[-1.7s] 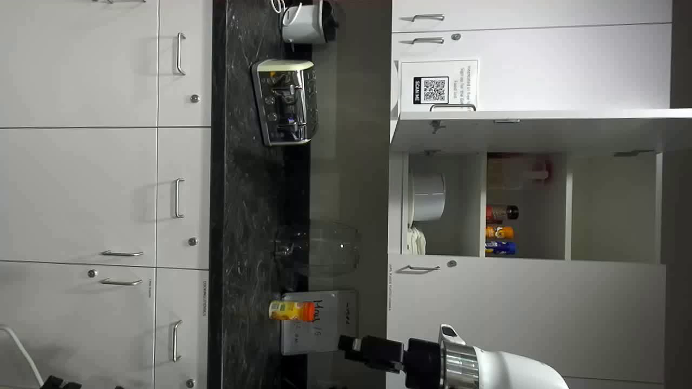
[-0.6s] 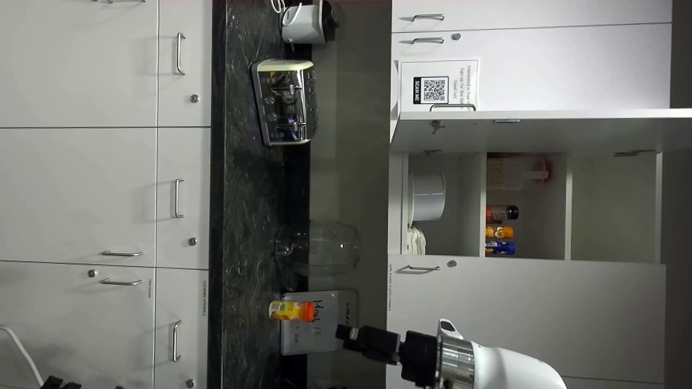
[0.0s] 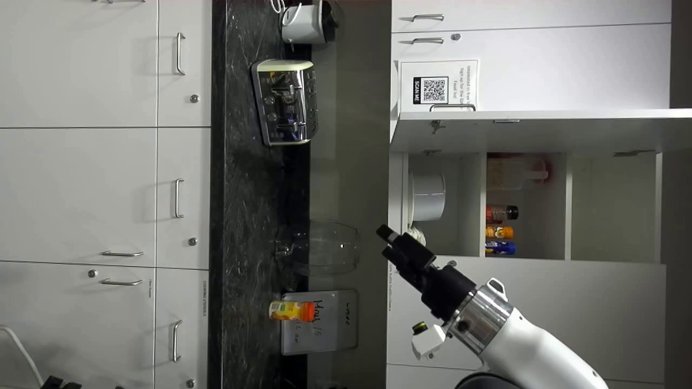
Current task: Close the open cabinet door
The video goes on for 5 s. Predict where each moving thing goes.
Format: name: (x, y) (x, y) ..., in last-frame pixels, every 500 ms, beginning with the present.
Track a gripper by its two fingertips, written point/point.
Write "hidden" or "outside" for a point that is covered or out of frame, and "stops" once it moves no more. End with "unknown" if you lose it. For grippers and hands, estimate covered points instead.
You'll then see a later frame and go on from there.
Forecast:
gripper: (385, 251)/(380, 232) (420, 210)/(417, 182) (428, 205)/(425, 176) (459, 196)/(461, 165) (527, 170)/(537, 132) (508, 162)/(510, 126) (504, 133)/(505, 96) (493, 109)/(492, 80) (485, 96)/(485, 89) (477, 105)/(477, 105) (485, 120)/(485, 119)

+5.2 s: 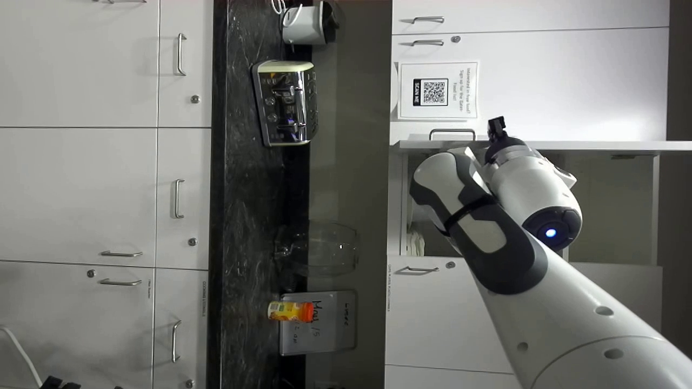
white cabinet door with green flyer: (551, 147) (551, 162) (551, 178) (549, 190) (548, 194) (548, 194) (548, 194) (548, 195) (547, 196) stops
gripper: (495, 133)/(495, 133) (502, 163)/(502, 162) (496, 193)/(496, 192) (491, 233)/(491, 233) (484, 274)/(484, 273) (497, 235)/(497, 235) (489, 201)/(489, 201) (474, 205)/(474, 204) (467, 218)/(467, 218) (471, 247)/(471, 247) (475, 262)/(475, 262)

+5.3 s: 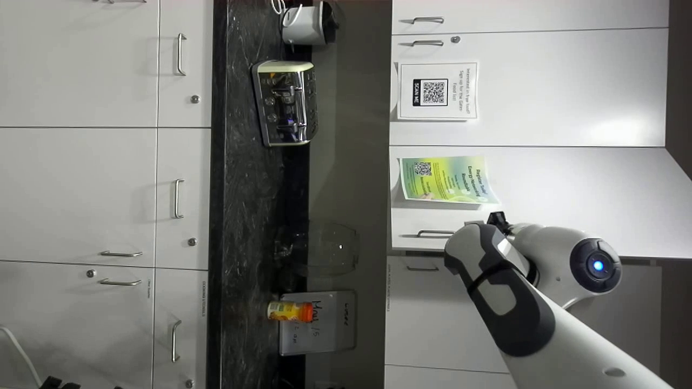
gripper: (488, 235)/(488, 235) (482, 218)/(482, 218) (470, 216)/(470, 215) (461, 228)/(461, 228) (459, 245)/(459, 245) (459, 260)/(459, 260) (457, 253)/(457, 253) (457, 245)/(457, 244) (451, 255)/(451, 255) (449, 259)/(449, 258) (452, 244)/(452, 244)

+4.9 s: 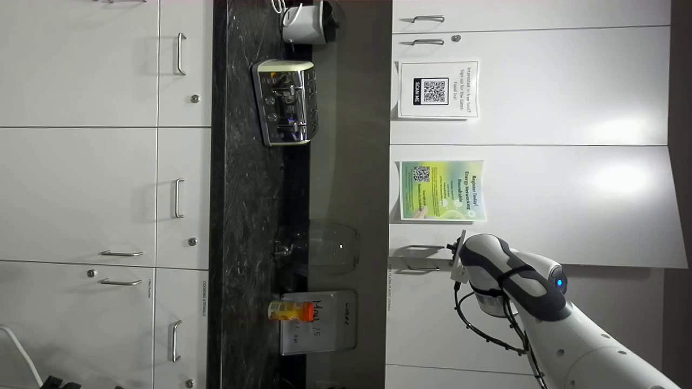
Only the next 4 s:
gripper: (450, 248)/(450, 248) (456, 232)/(456, 232) (460, 214)/(460, 214) (461, 211)/(462, 210) (453, 221)/(462, 208) stops

